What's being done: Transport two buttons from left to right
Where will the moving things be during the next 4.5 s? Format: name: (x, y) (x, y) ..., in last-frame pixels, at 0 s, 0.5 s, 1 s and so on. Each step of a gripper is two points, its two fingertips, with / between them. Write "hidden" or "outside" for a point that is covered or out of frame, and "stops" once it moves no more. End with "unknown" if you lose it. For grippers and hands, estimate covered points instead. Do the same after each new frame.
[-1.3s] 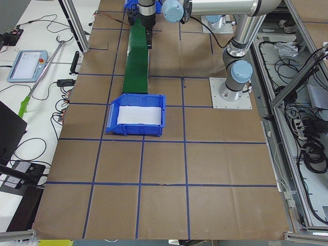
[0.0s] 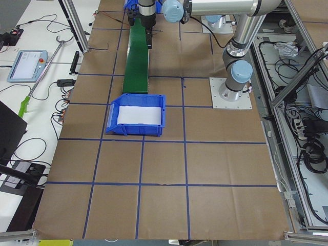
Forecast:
robot's right gripper: (142, 0)/outside outside outside outside outside outside outside outside stops

